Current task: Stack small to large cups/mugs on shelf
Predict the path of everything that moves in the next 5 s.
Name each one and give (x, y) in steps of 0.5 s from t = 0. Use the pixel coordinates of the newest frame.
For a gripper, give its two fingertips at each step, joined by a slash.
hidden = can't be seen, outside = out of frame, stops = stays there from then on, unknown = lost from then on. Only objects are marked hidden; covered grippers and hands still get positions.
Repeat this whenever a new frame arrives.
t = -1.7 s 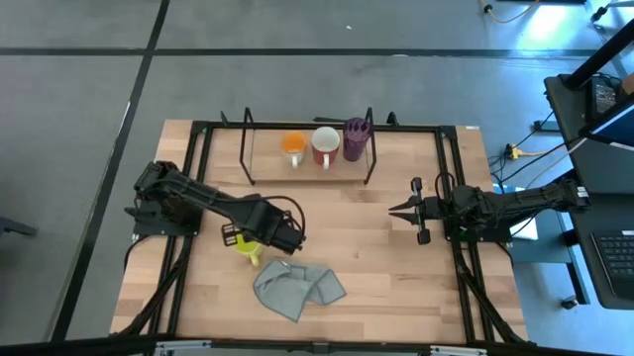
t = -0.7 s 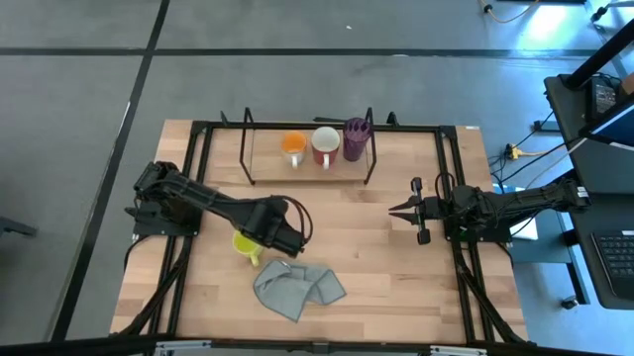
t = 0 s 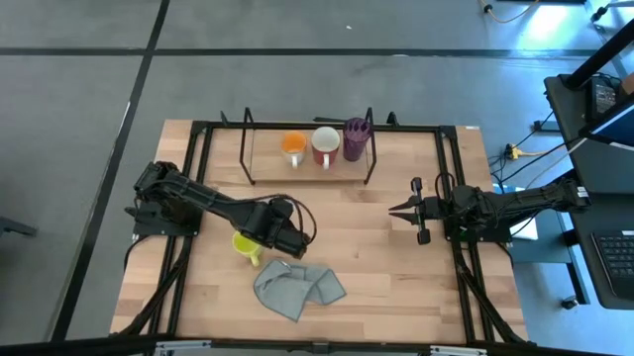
robot's left gripper: (280, 232)/(286, 234) (248, 244)/(253, 245) (236, 251)/(241, 251) (234, 249)/(240, 247) (236, 243)/(241, 242) (233, 234)/(238, 233) (224, 227)/(229, 226) (228, 232)/(233, 232) (232, 244)/(236, 243) (236, 242)/(241, 241) (241, 235)/(242, 235)

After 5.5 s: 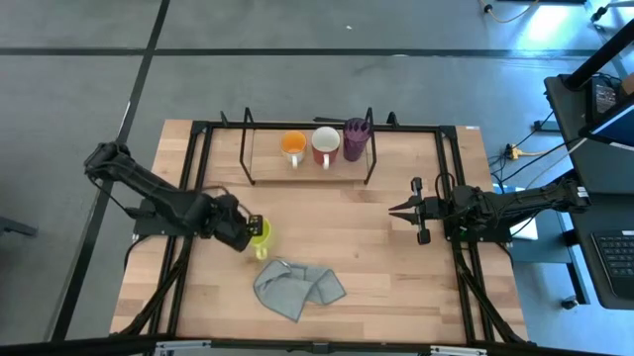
lime green mug: (260, 236) (257, 183) (268, 180) (276, 176) (274, 170) (276, 168) (273, 166) (274, 167) hidden hidden hidden
robot's left gripper: (246, 230)/(247, 230) (242, 176)/(242, 176) (251, 163)/(251, 163) (262, 166)/(262, 166) (259, 162)/(260, 162) (262, 161)/(263, 161) (259, 159)/(262, 159) (259, 162)/(262, 161) (276, 152)/(279, 152) (292, 182)/(292, 182) (285, 179)/(285, 179)

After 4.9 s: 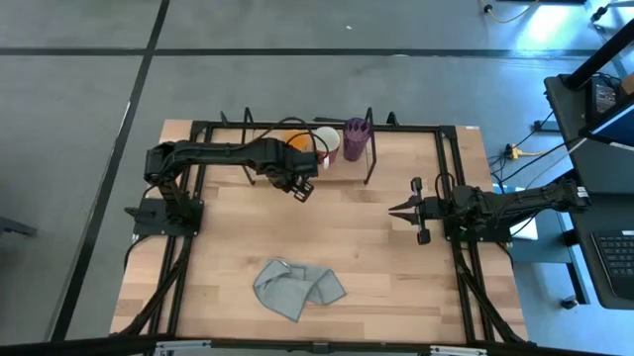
robot's left gripper: (287, 183)/(287, 183) (279, 168)/(279, 168) (277, 168)/(277, 168) (282, 169)/(282, 169) (280, 177)/(280, 177) (277, 173)/(277, 173) (277, 163)/(277, 163) (284, 164)/(284, 164) (263, 149)/(263, 149) stops

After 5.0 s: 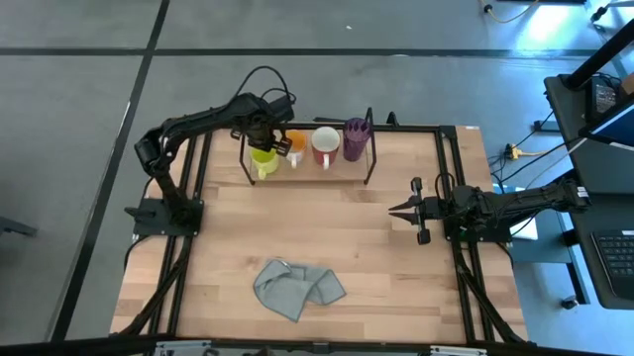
robot's left gripper: (265, 149)/(265, 149) (267, 141)/(267, 141) (267, 137)/(267, 137) (272, 140)/(272, 140) (295, 134)/(295, 134) (338, 197)/(338, 197) (361, 234)/(361, 235) (309, 193)/(308, 195) (247, 187)/(247, 188) (241, 205)/(241, 207) (250, 214)/(249, 216)

